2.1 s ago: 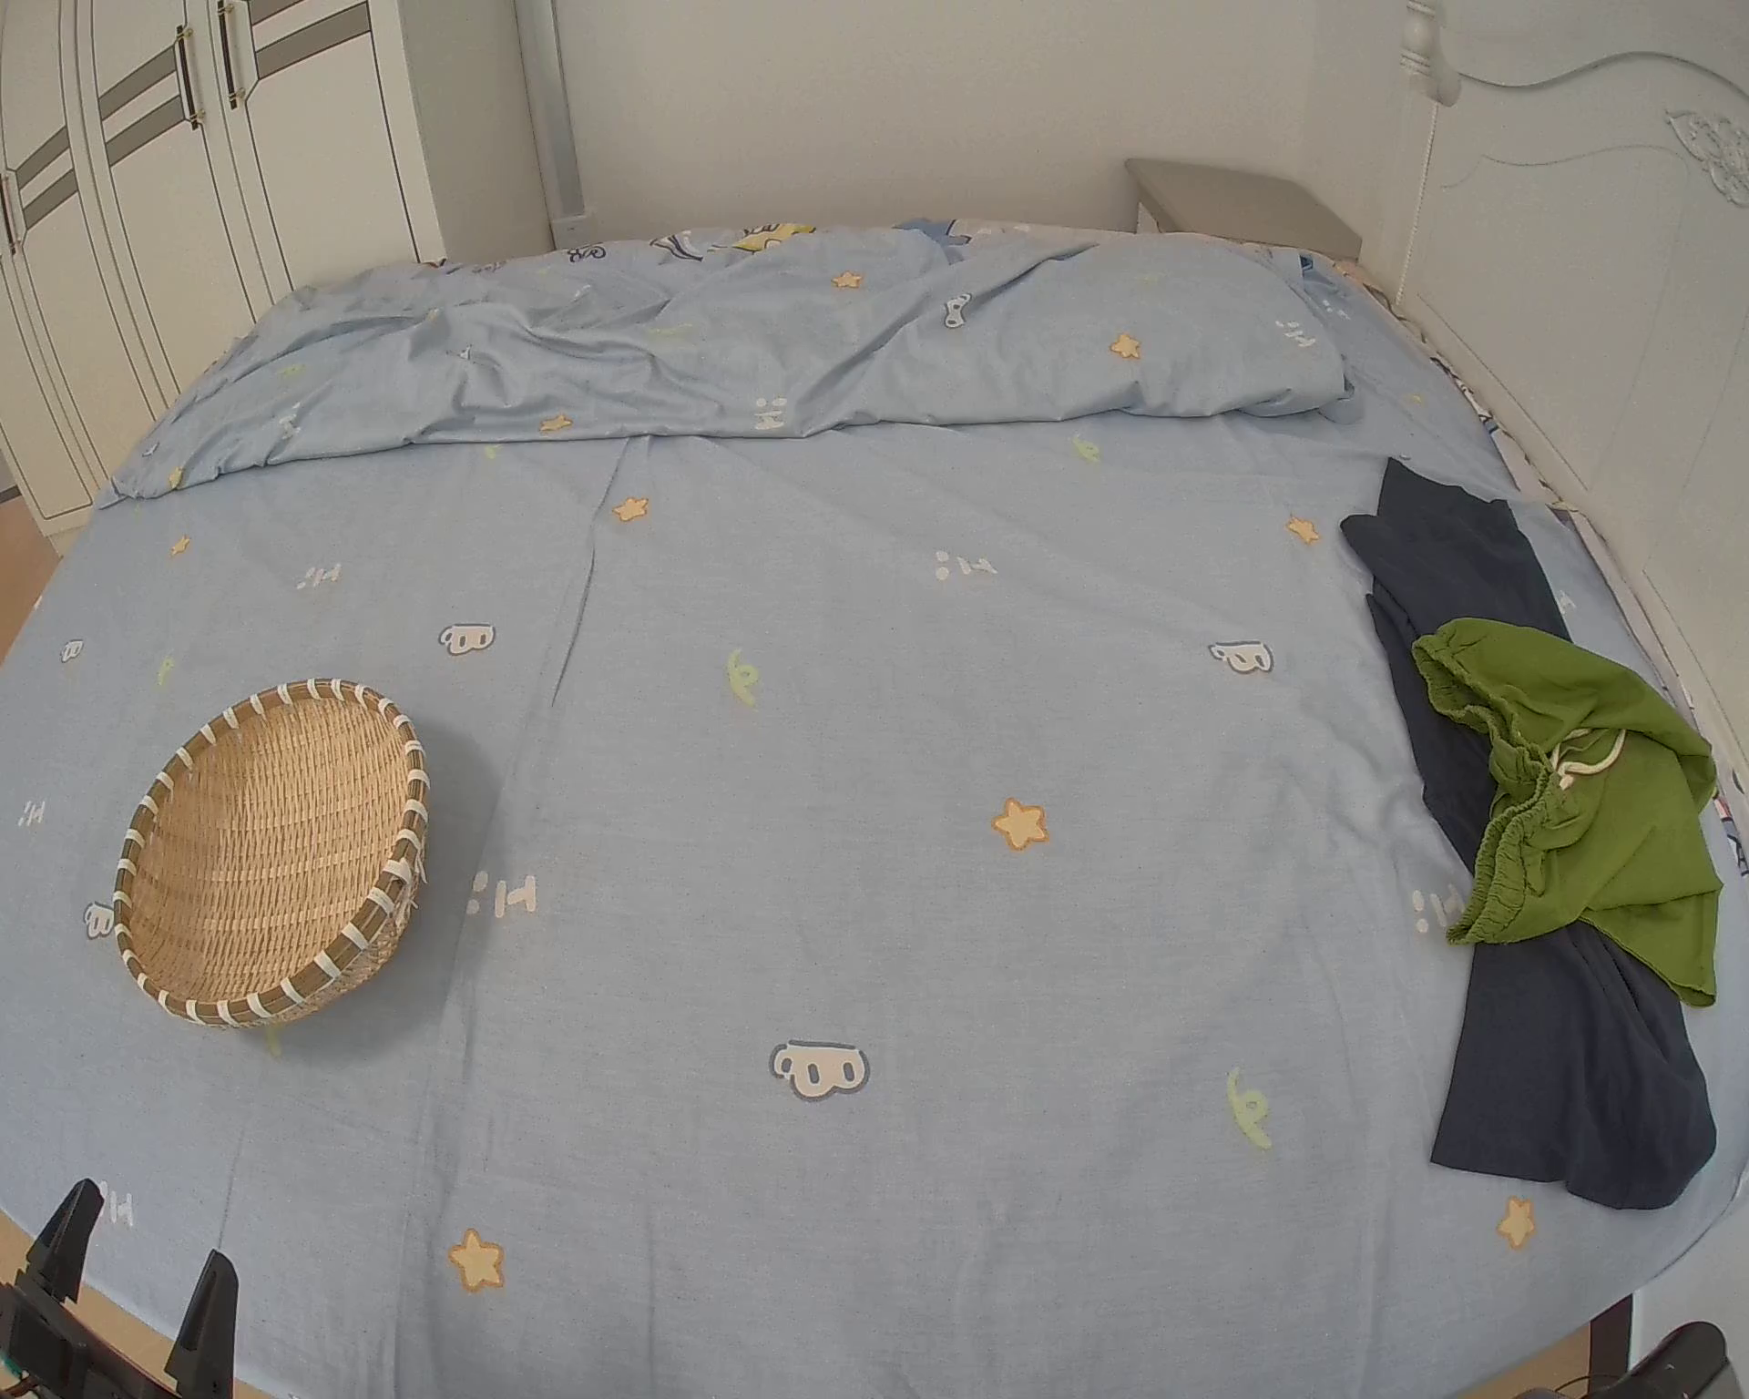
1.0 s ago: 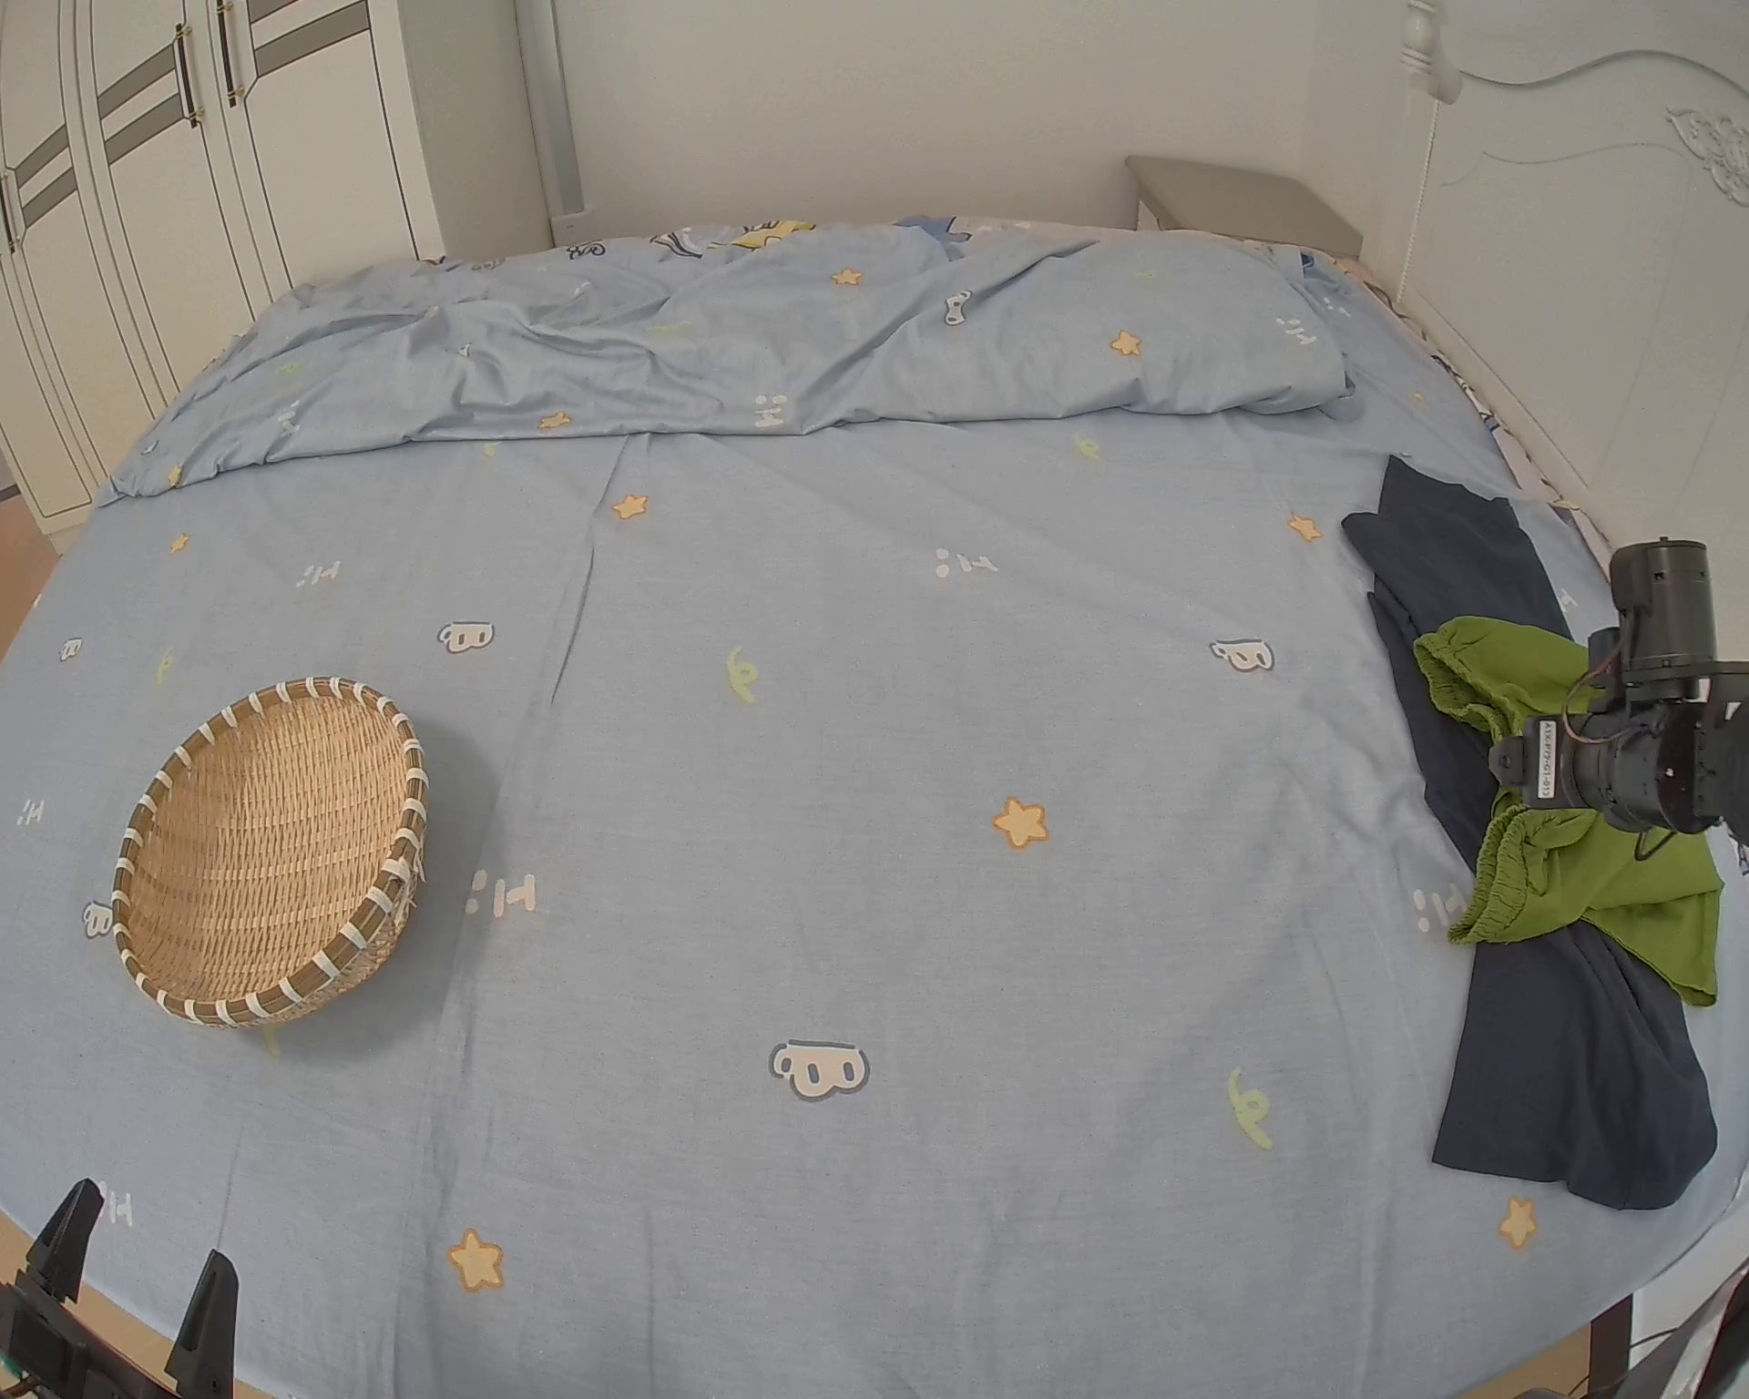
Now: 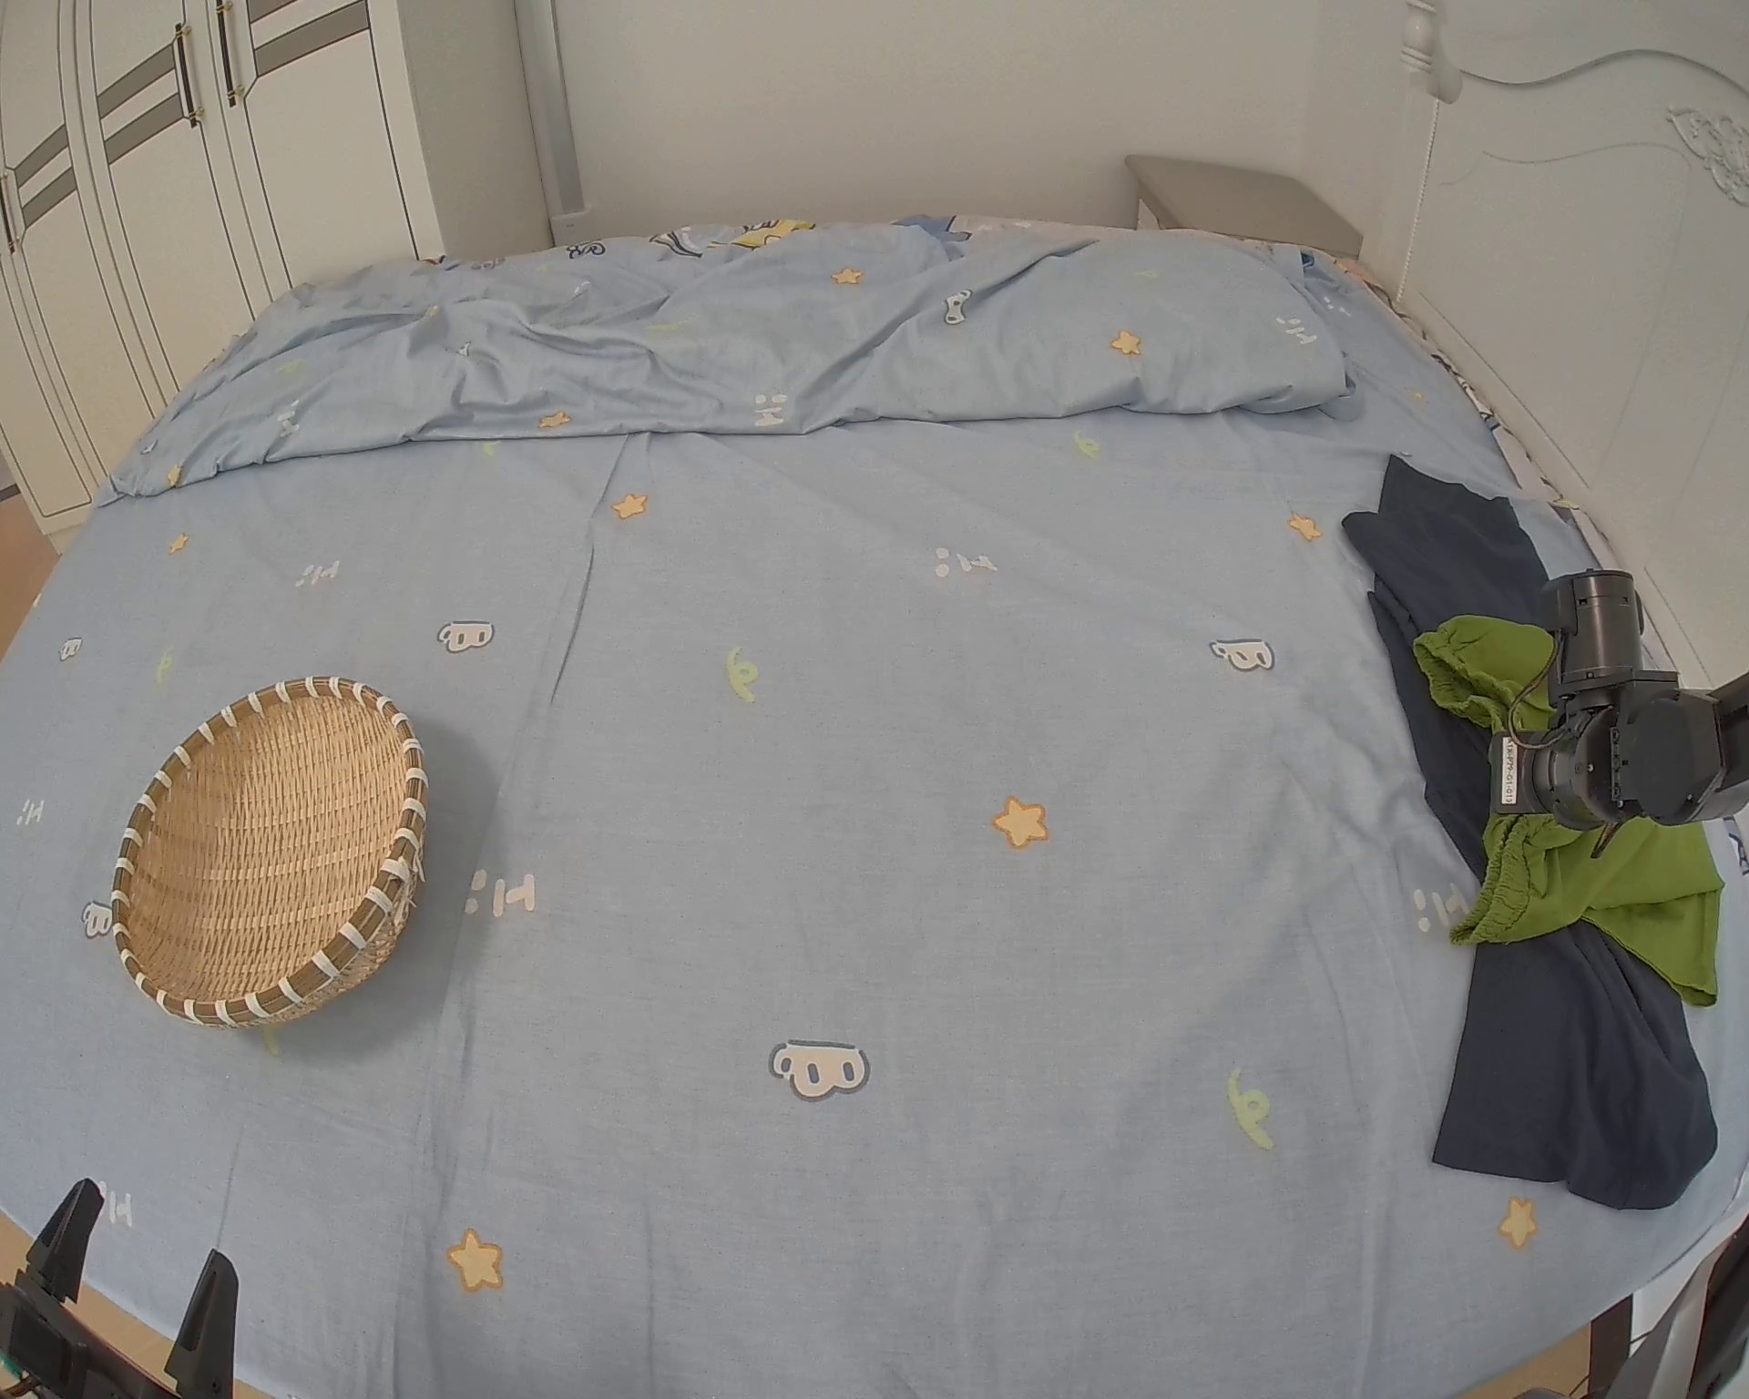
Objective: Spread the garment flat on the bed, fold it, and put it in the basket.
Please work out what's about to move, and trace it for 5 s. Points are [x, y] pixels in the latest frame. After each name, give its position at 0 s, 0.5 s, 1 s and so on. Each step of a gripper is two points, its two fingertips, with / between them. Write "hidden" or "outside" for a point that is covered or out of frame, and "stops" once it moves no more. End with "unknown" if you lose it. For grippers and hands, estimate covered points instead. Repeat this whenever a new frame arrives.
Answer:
green drawstring shorts: [1580, 806] [1529, 797] [1479, 788] [1343, 837] [1149, 926] [1036, 973] stops
robot's left gripper: [87, 1175]/[211, 1249] [87, 1175]/[211, 1249] [87, 1175]/[211, 1249] [87, 1175]/[211, 1249] [88, 1175]/[213, 1250] [89, 1175]/[213, 1251] [53, 1133]/[162, 1233] [251, 1082]/[334, 1173] [476, 1118]/[554, 1164] [575, 1148]/[639, 1174] [581, 1152]/[631, 1172]
robot's right gripper: [1525, 774]/[1536, 773] [1502, 742]/[1515, 741] [1387, 637]/[1402, 641] [1105, 603]/[1127, 609] [759, 666]/[786, 672] [600, 811]/[805, 825] [863, 762]/[1052, 804] [1171, 767]/[1292, 829] [1288, 814]/[1378, 869] [1333, 856]/[1411, 902] [1337, 861]/[1414, 907]

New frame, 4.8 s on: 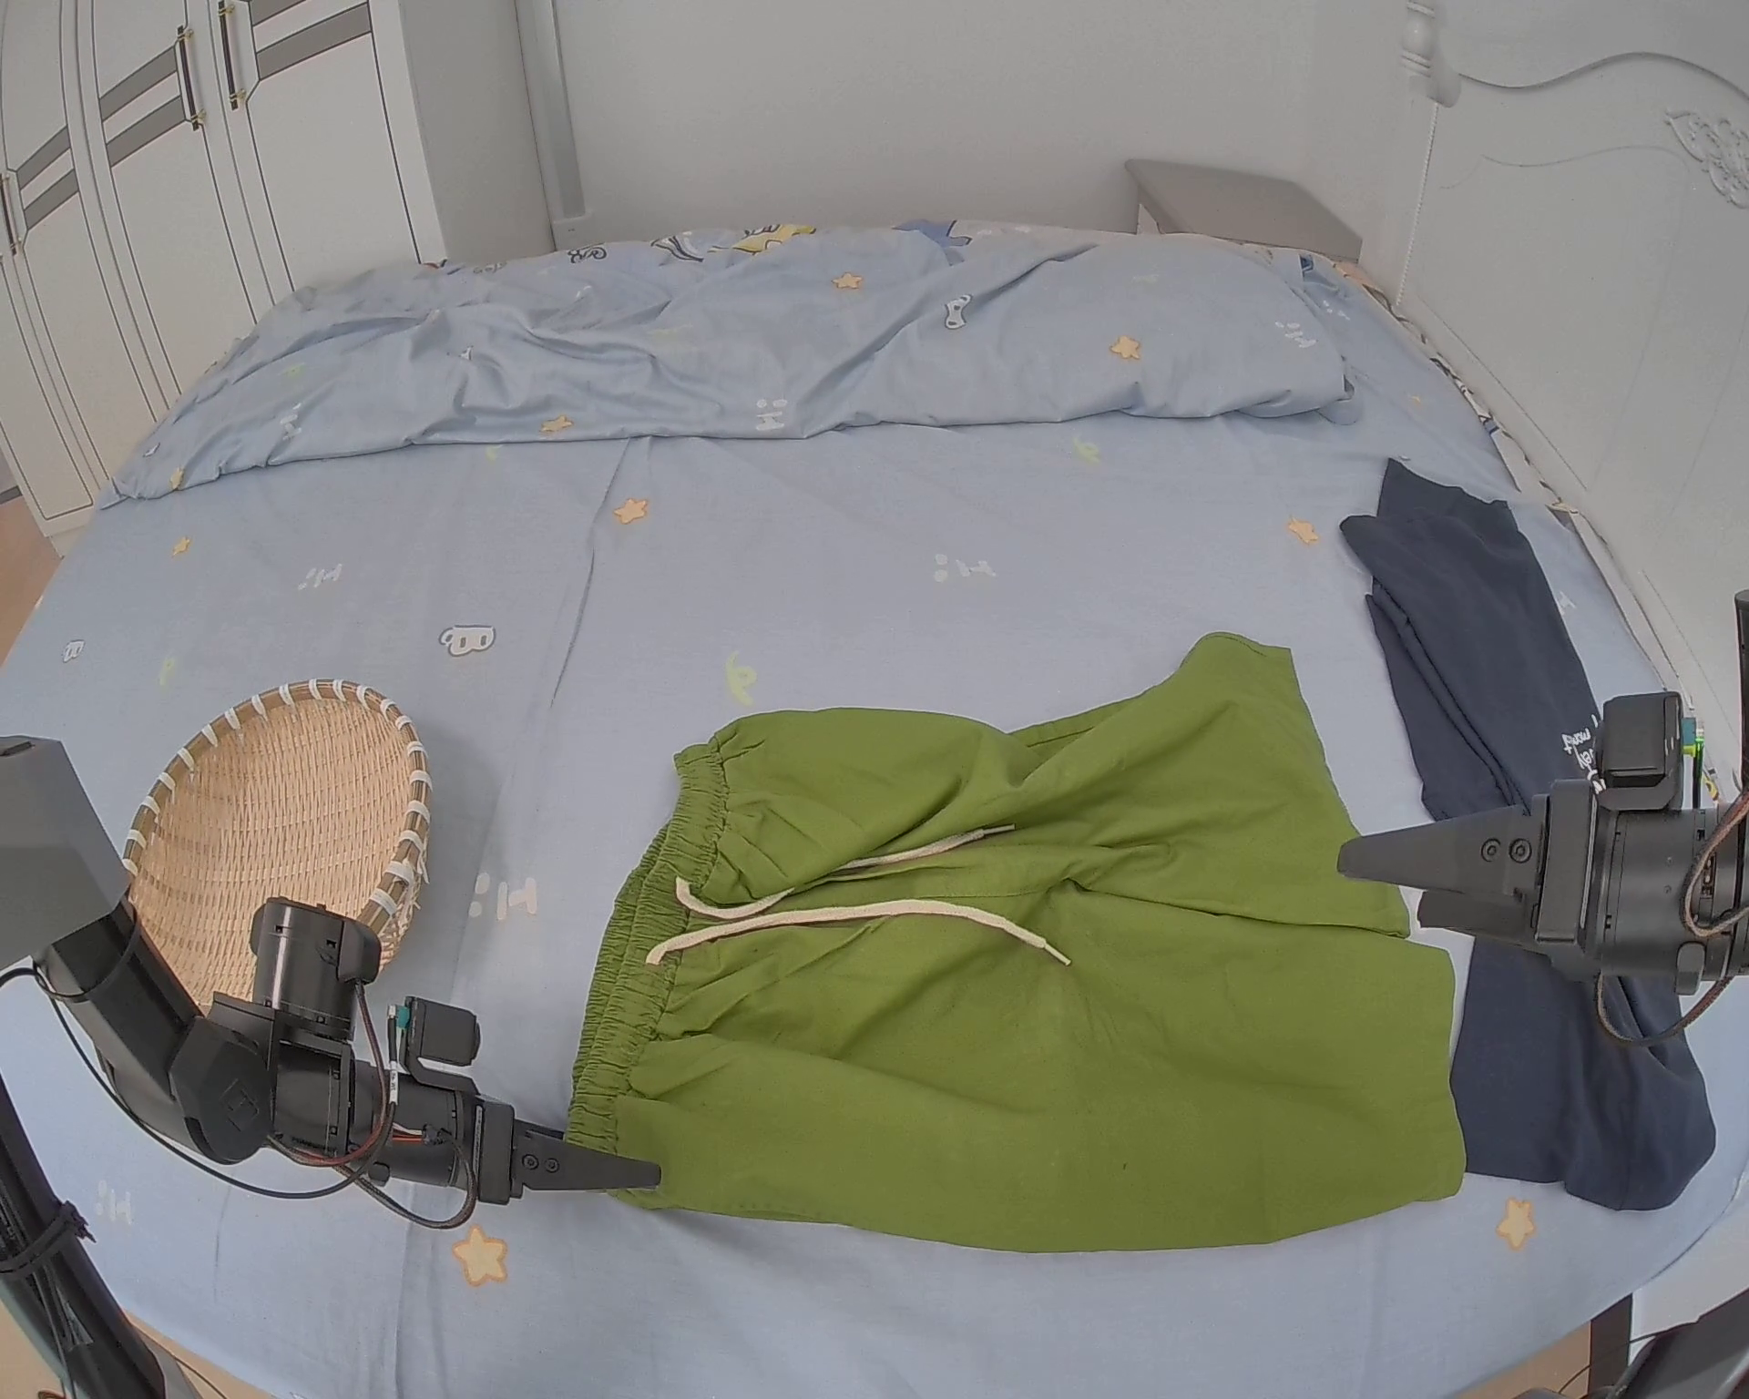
green drawstring shorts: [1033, 973] [1033, 976] [1019, 967] [1016, 976] [1014, 984] [1014, 984] [1014, 984] [1014, 987] [1008, 995] [962, 1079] [954, 1098]
robot's left gripper: [581, 1153]/[644, 1178] [597, 1165]/[604, 1168] [551, 1125]/[555, 1123] [505, 1123]/[508, 1122] [505, 1123]/[509, 1121] [504, 1115]/[508, 1113] [505, 1113]/[508, 1112] [506, 1111]/[510, 1109] [496, 1139]/[500, 1136] [461, 1285]/[467, 1286] [467, 1346]/[474, 1347]
robot's right gripper: [1337, 859]/[1414, 905] [1337, 862]/[1415, 907] [1334, 960]/[1416, 985] [1359, 1171]/[1437, 1171] [1355, 1256]/[1436, 1247] [1352, 1267]/[1422, 1254] [1327, 1248]/[1387, 1242] [1316, 1257]/[1362, 1258] [1343, 1256]/[1348, 1256] [1358, 1294]/[1363, 1294] [1375, 1293]/[1380, 1292]

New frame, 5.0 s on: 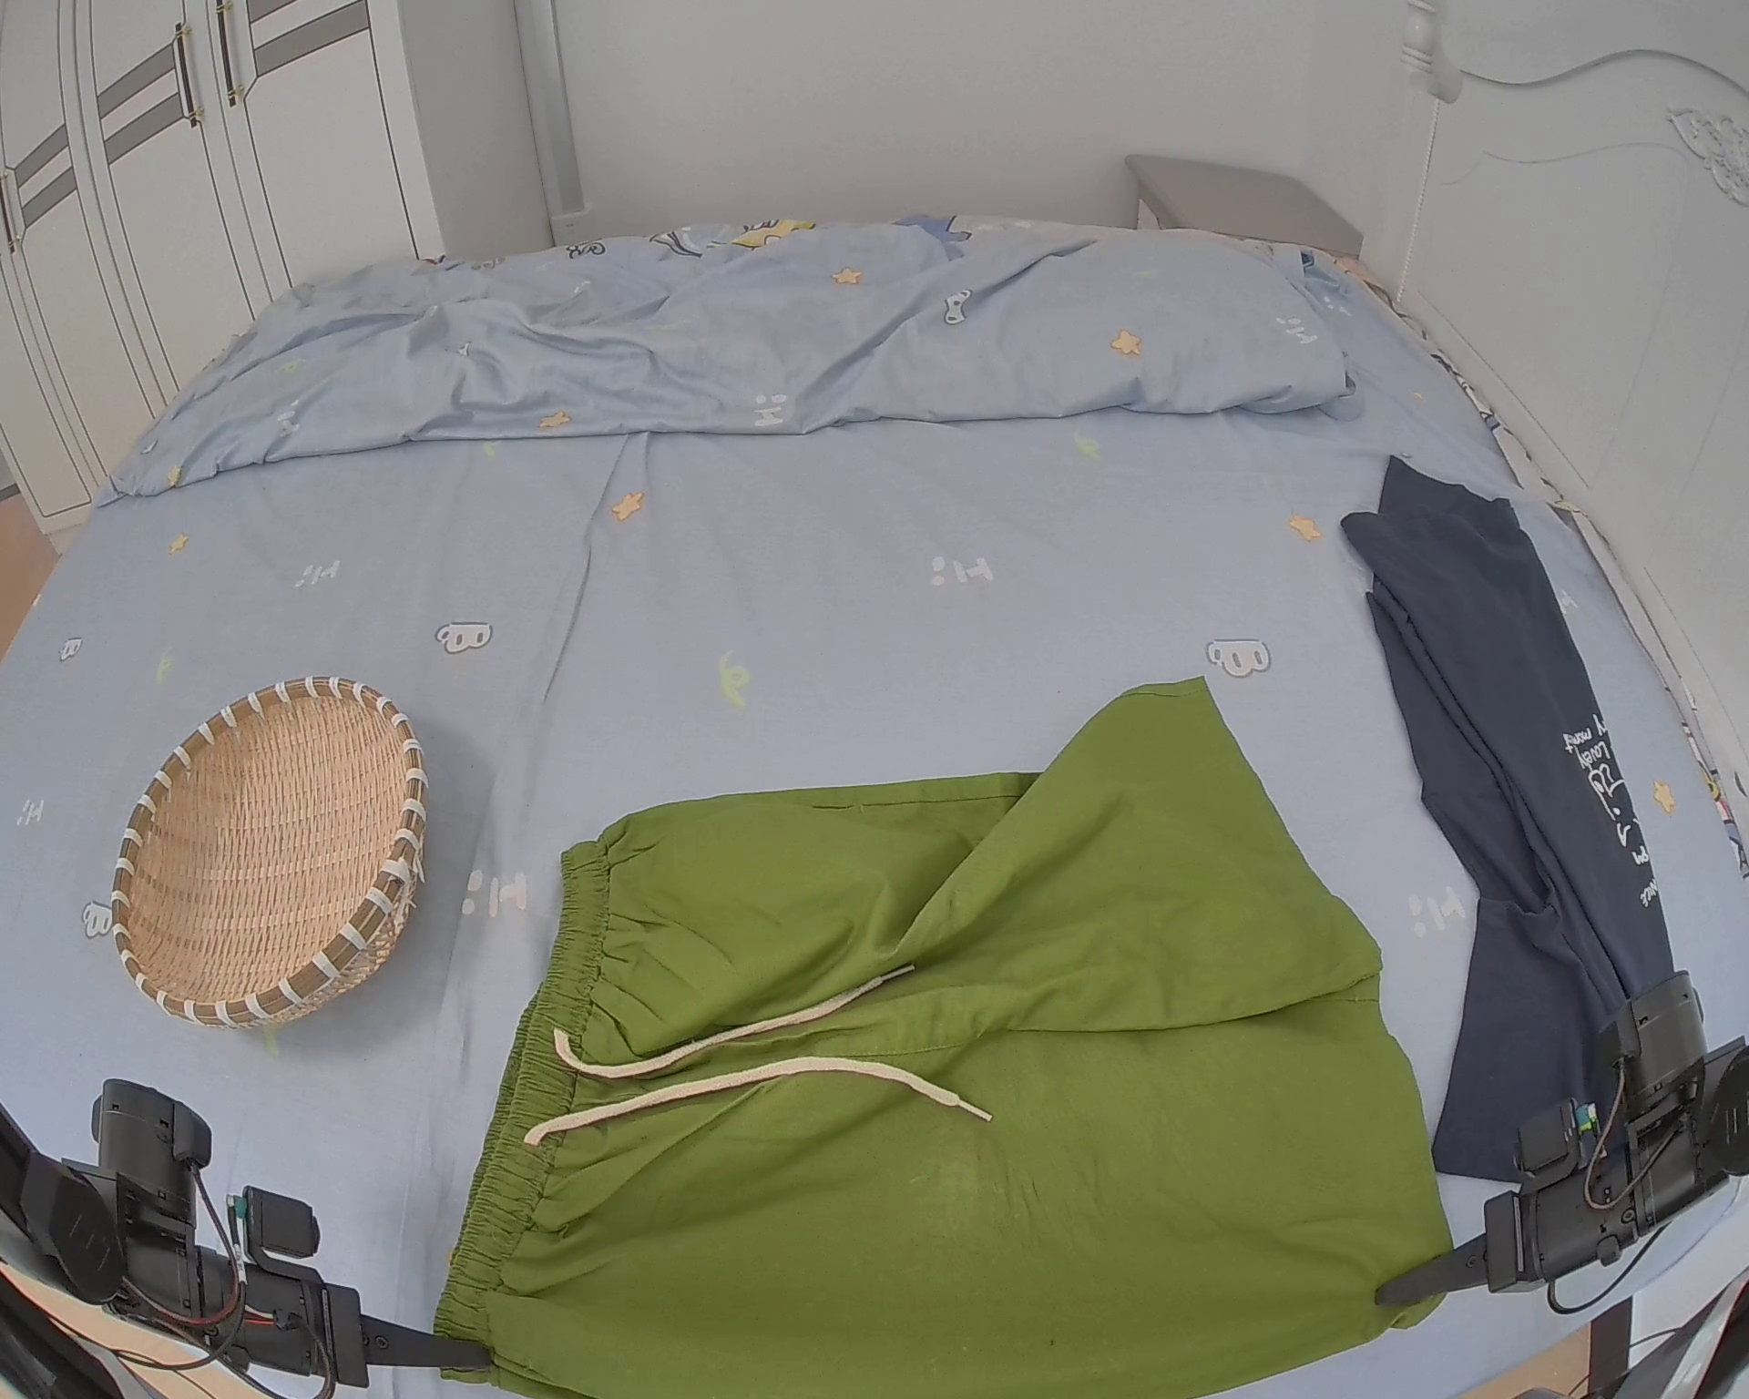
robot's left gripper: [467, 1346]/[474, 1347] [447, 1347]/[505, 1355] [417, 1292]/[476, 1293] [368, 980]/[421, 963] [479, 879]/[539, 829] [536, 840]/[611, 794] [558, 857]/[632, 813] [606, 846]/[616, 841] [588, 825]/[597, 820] [579, 809]/[588, 804] [571, 805]/[580, 800]
robot's right gripper: [1375, 1293]/[1380, 1292] [1346, 1297]/[1396, 1296] [1385, 1242]/[1442, 1231] [1480, 877]/[1525, 878] [1416, 669]/[1473, 682] [1335, 626]/[1398, 638] [1321, 644]/[1385, 656] [1316, 649]/[1379, 662] [1298, 634]/[1363, 645] [1205, 662]/[1272, 662] [1149, 701]/[1217, 696]

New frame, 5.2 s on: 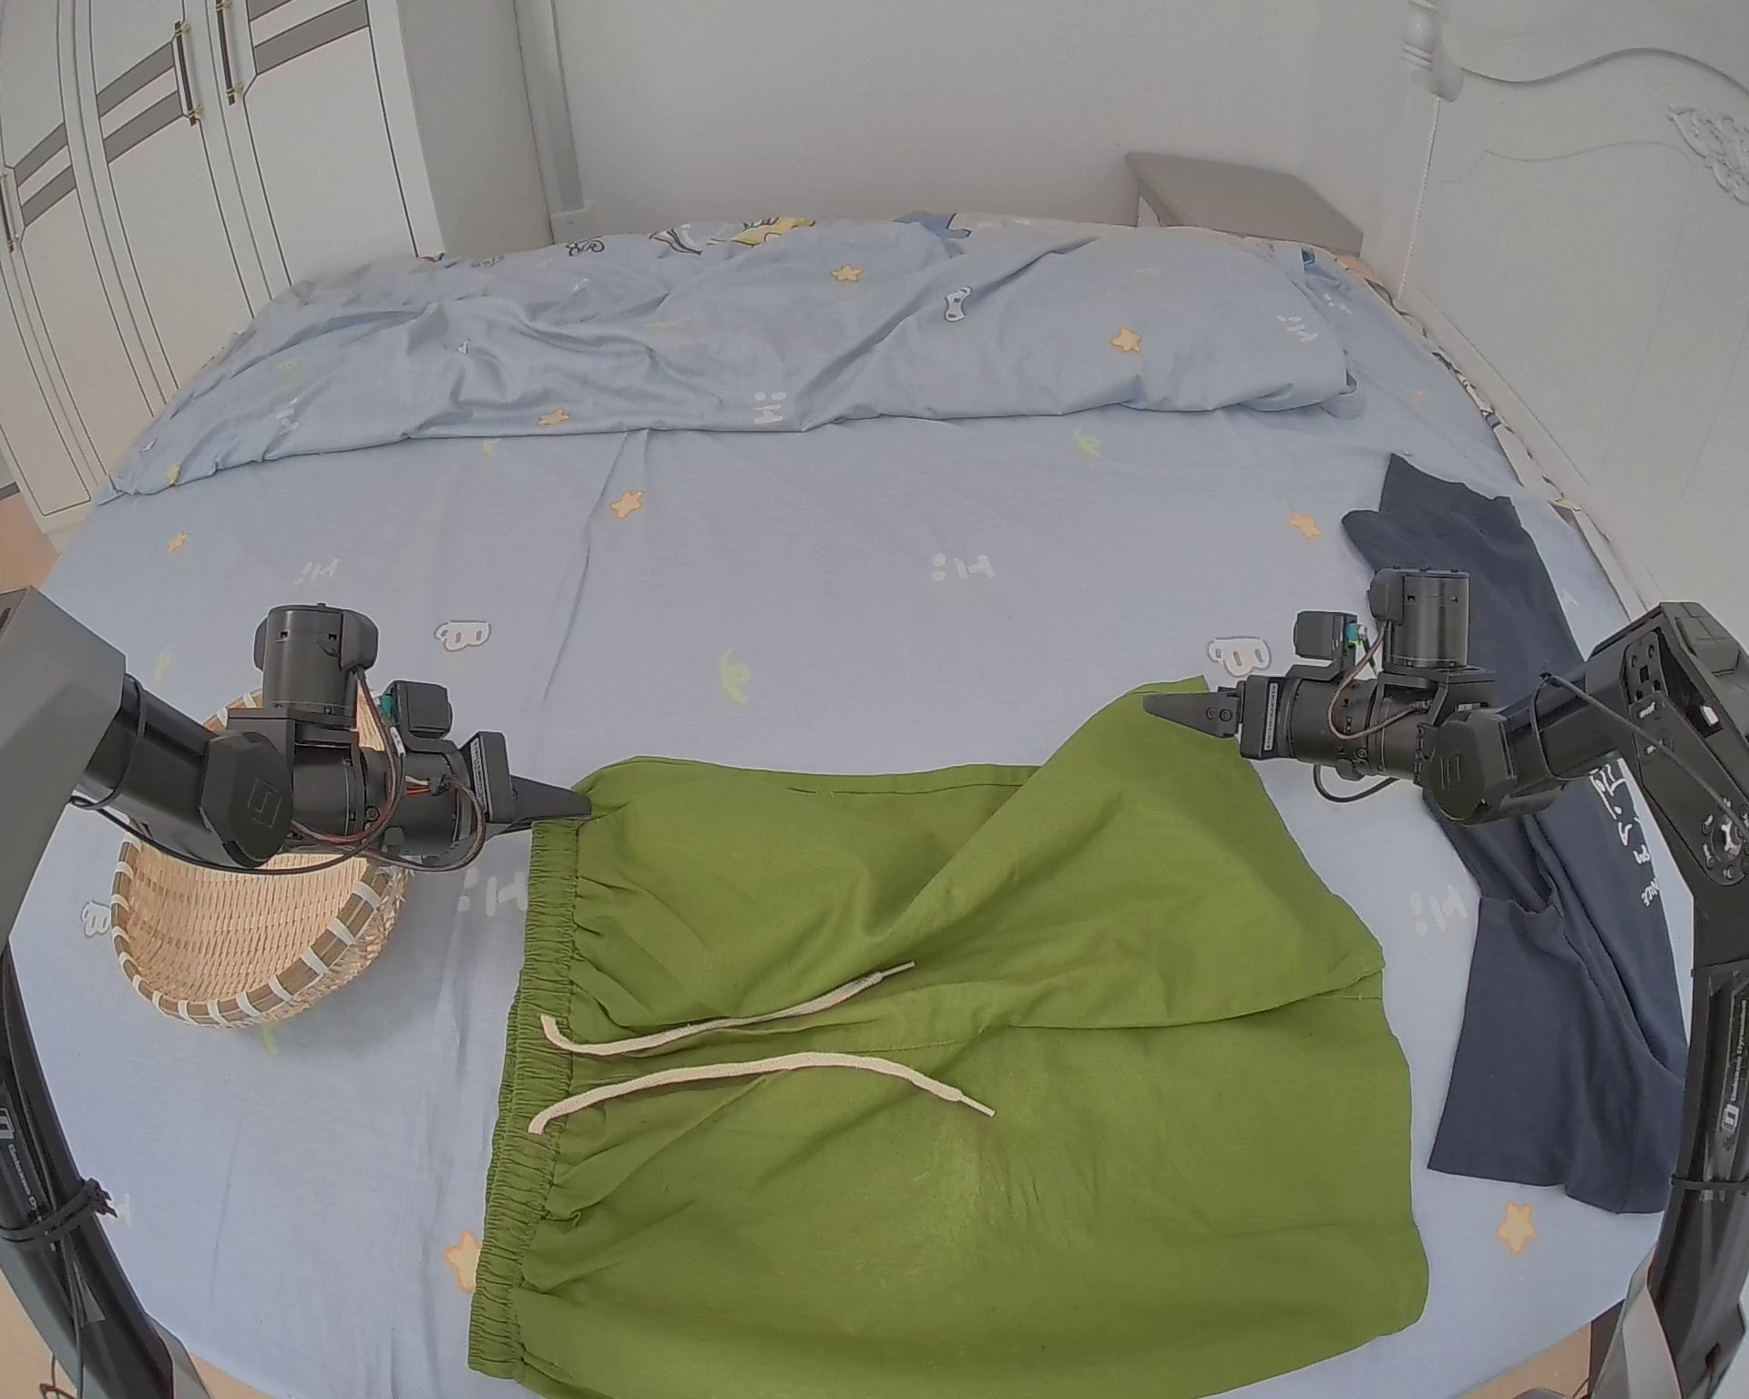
green drawstring shorts: [946, 1082] [946, 1082] [946, 1073] [946, 1046] [954, 1022] [957, 1014] [954, 1027] stops
robot's left gripper: [565, 803]/[574, 797] [563, 800]/[572, 795] [560, 797]/[569, 792] [541, 753]/[549, 748] [534, 735]/[542, 730] [536, 736]/[546, 730] [510, 762]/[583, 721] [458, 846]/[538, 799] [443, 1182]/[518, 1162] [462, 1313]/[540, 1323] [488, 1259]/[561, 1266]
robot's right gripper: [1142, 705]/[1211, 700] [1139, 709]/[1202, 707] [1194, 685]/[1198, 686] [1232, 656]/[1236, 657] [1255, 642]/[1259, 643] [1260, 629]/[1265, 631] [1230, 614]/[1296, 635] [1286, 646]/[1352, 672] [1368, 875]/[1434, 889] [1406, 910]/[1469, 914] [1417, 891]/[1480, 894]

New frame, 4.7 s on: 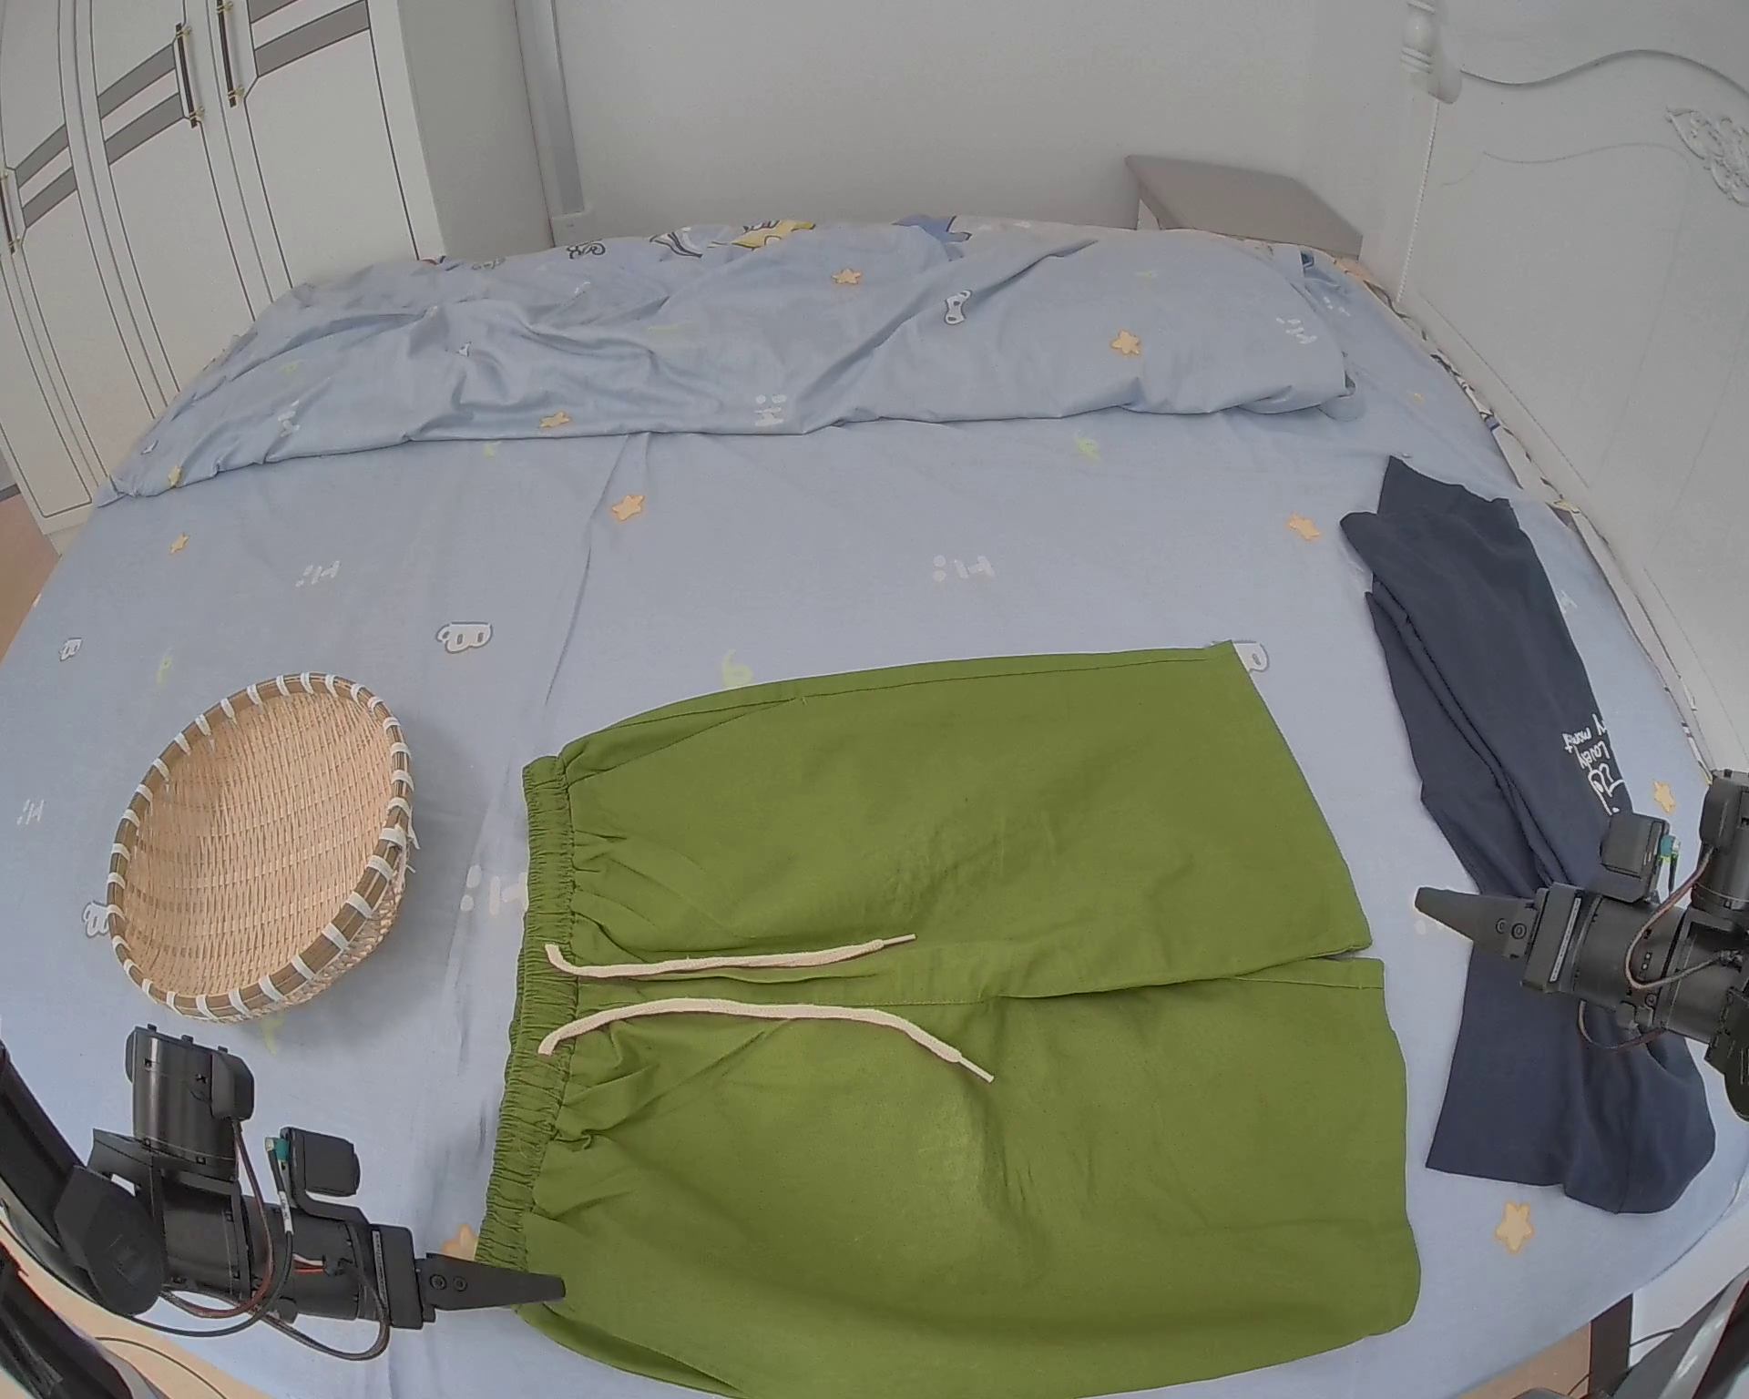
green drawstring shorts: [954, 1027] [954, 1031] [954, 1034] [954, 1036] [954, 1036] [954, 1036] [954, 1036] [954, 1038] [954, 1038] [956, 985] [959, 919]
robot's left gripper: [473, 1272]/[549, 1281] [506, 1270]/[538, 1272] [500, 1300]/[507, 1300] [488, 1278]/[495, 1278] [488, 1276]/[495, 1277] [490, 1278]/[497, 1278] [490, 1278]/[496, 1279] [485, 1277]/[491, 1277] [479, 1280]/[486, 1279] [484, 1233]/[489, 1230] [451, 1007]/[456, 1000]
robot's right gripper: [1412, 899]/[1475, 902] [1418, 891]/[1481, 894] [1403, 1011]/[1467, 1010] [1369, 1237]/[1439, 1219] [1328, 1303]/[1390, 1278] [1310, 1319]/[1373, 1295] [1301, 1324]/[1363, 1301] [1334, 1315]/[1340, 1313] [1347, 1316]/[1354, 1314] [1372, 1239]/[1379, 1237] [1444, 984]/[1449, 984]

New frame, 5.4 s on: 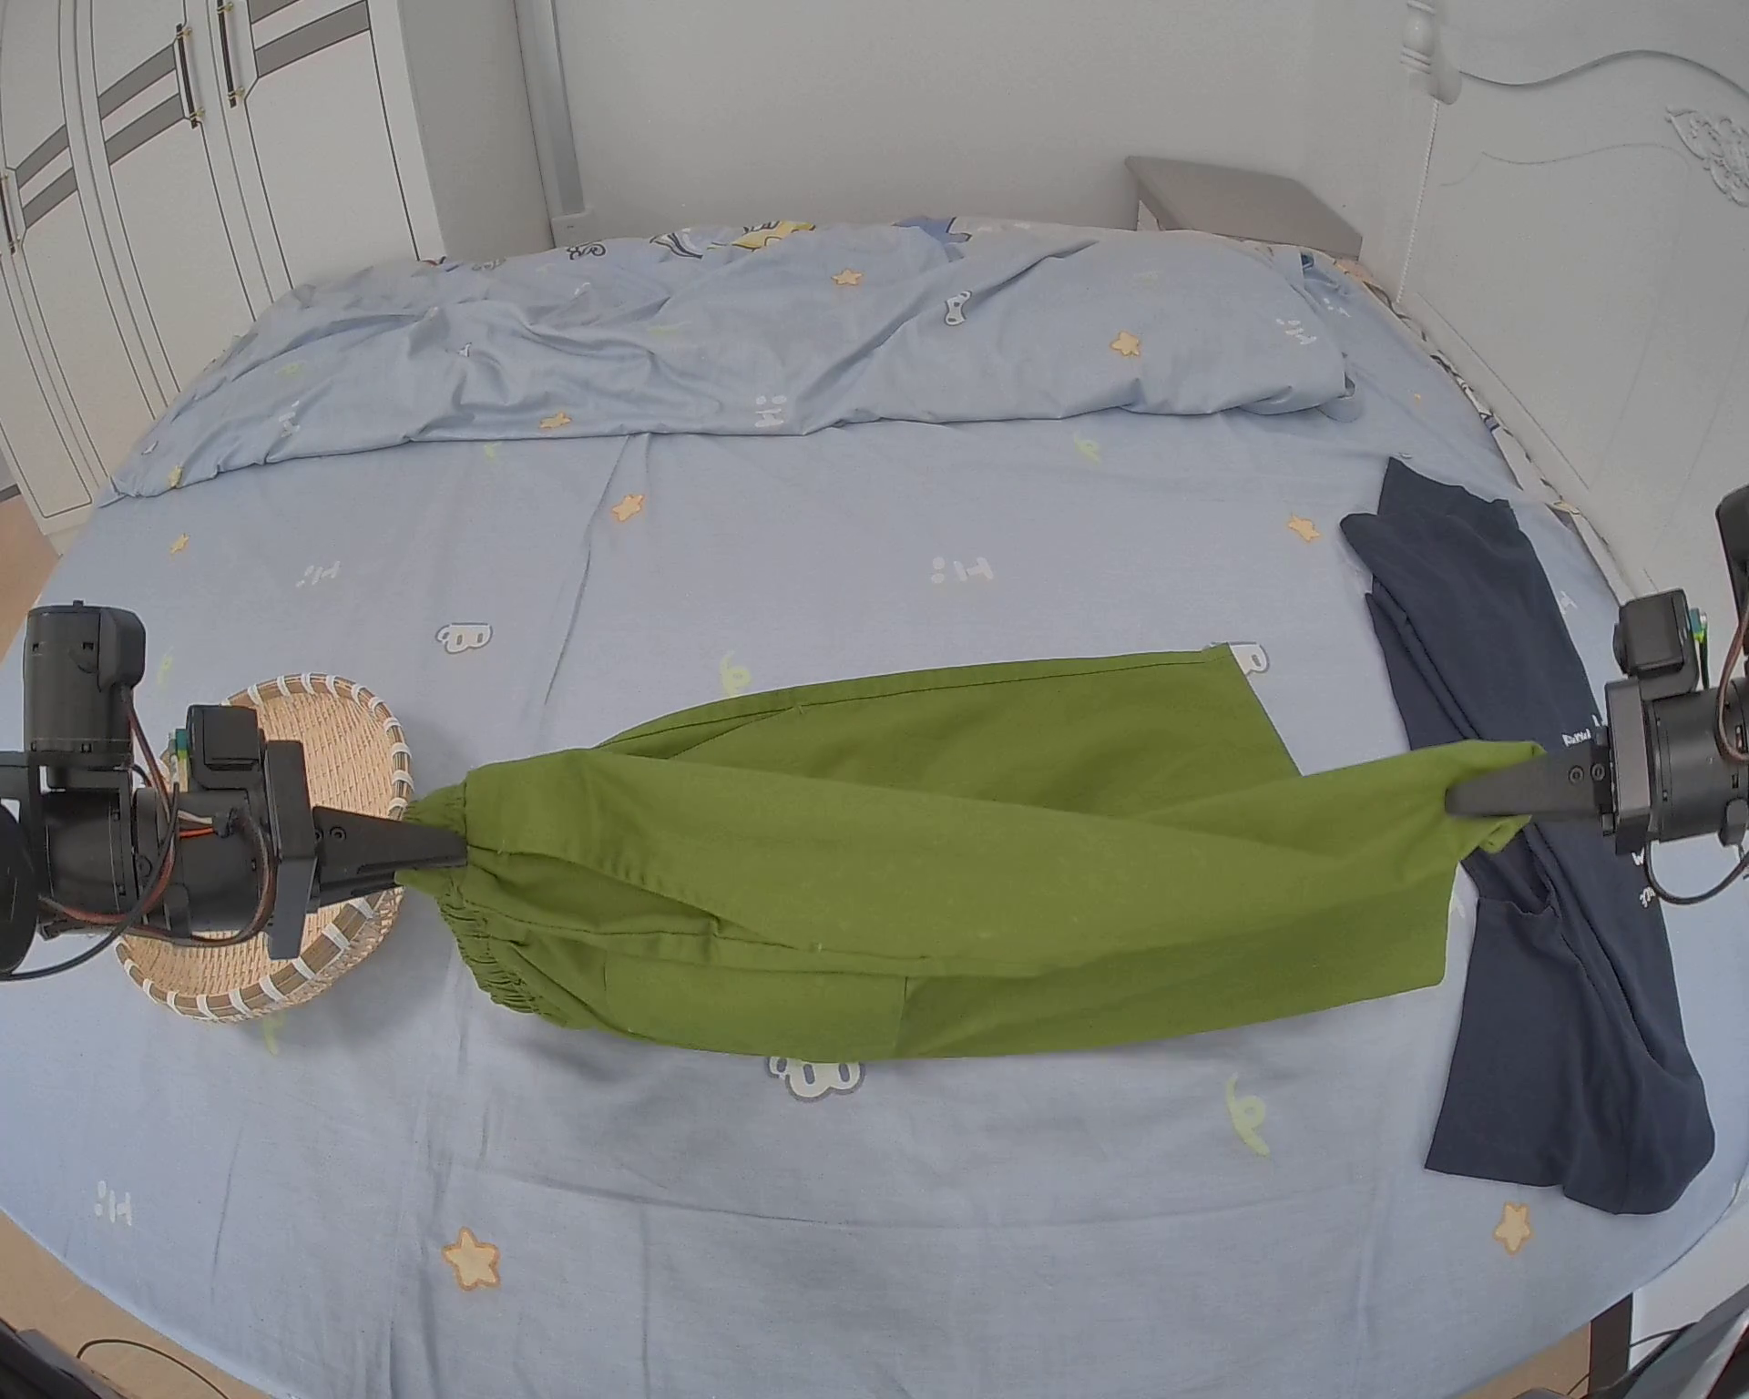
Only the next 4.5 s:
green drawstring shorts: [962, 866] [954, 847] [962, 839] [958, 824] [953, 835] [949, 844] [944, 847] stops
robot's left gripper: [444, 844]/[449, 834] [451, 781]/[456, 771] [460, 779]/[465, 769] [484, 754]/[489, 744] [507, 761]/[513, 752] [513, 777]/[519, 767] [518, 786]/[530, 767] [519, 812]/[571, 727] [555, 745]/[601, 651] [550, 710]/[589, 615]
robot's right gripper: [1445, 800]/[1450, 804] [1403, 685]/[1408, 691] [1359, 643]/[1365, 649] [1312, 619]/[1319, 625] [1284, 649]/[1291, 654] [1264, 667]/[1271, 671] [1239, 664]/[1253, 674] [1200, 667]/[1263, 708] stops

